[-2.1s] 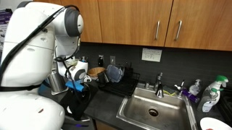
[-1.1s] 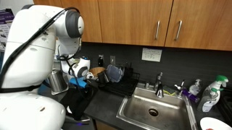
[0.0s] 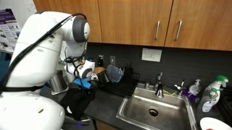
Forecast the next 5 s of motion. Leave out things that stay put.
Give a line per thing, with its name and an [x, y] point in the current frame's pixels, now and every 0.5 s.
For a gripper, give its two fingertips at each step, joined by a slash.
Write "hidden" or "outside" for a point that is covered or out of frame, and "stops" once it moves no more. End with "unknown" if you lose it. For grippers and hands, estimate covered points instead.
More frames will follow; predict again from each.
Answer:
gripper: [88, 94]/[81, 91] [86, 94]/[83, 93] [84, 92]/[83, 92] [78, 90]/[78, 90] [79, 89]/[79, 89] [81, 89]/[81, 88] [81, 88]/[81, 88] [85, 89]/[84, 88] [87, 89]/[86, 89] [90, 89]/[89, 89] [91, 90]/[91, 90]

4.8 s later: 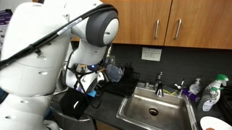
black cloth: [78, 100] [78, 100] [79, 100] [79, 100] [78, 100] [79, 100] [79, 100] [81, 101] [84, 102] [86, 103] [95, 106]
gripper: [91, 90]/[91, 89] [92, 89]/[92, 89] [91, 86]/[91, 85] [90, 86]/[90, 86] [89, 87]/[88, 86] [89, 87]/[88, 86] [91, 86]/[91, 86] [97, 87]/[97, 87] [100, 89]/[100, 88] [103, 88]/[103, 87] [119, 81]/[118, 80]

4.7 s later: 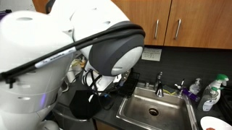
black cloth: [87, 103] [98, 107] [105, 109] [105, 109] [105, 109] [106, 110] [107, 112] [108, 112] stops
gripper: [108, 84]/[108, 84] [121, 81]/[121, 81] [121, 82]/[121, 82] [122, 82]/[121, 82] [122, 83]/[121, 82] [125, 90]/[124, 89] [129, 97]/[129, 97] [133, 106]/[133, 106] [134, 113]/[134, 113] [134, 119]/[134, 119] [134, 118]/[133, 118]

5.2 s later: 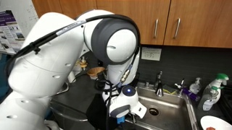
gripper: [134, 118]/[133, 118] [134, 118]/[134, 118] [134, 118]/[134, 118] [134, 118]/[133, 118] [134, 118]/[133, 118] [134, 118]/[133, 118] [134, 119]/[133, 118] [134, 120]/[132, 113] [133, 120]/[130, 109] [133, 119]/[130, 108] [128, 115]/[125, 106]

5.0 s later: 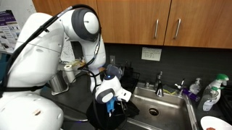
gripper: [128, 115]/[125, 106] [128, 117]/[125, 108] [125, 113]/[121, 105] [125, 110]/[121, 103] [125, 112]/[120, 105] [125, 113]/[120, 107] [125, 112]/[122, 108] [125, 110]/[125, 110] [126, 108]/[126, 108] [126, 105]/[125, 104] [128, 106]/[128, 105]

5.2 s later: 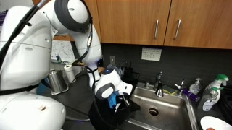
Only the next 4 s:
gripper: [130, 105]/[130, 105] [134, 110]/[134, 109] [132, 120]/[132, 119] [133, 122]/[132, 121] [135, 122]/[135, 121] [139, 122]/[139, 121] [140, 122]/[139, 121] [140, 122]/[139, 121] [142, 124]/[139, 118]

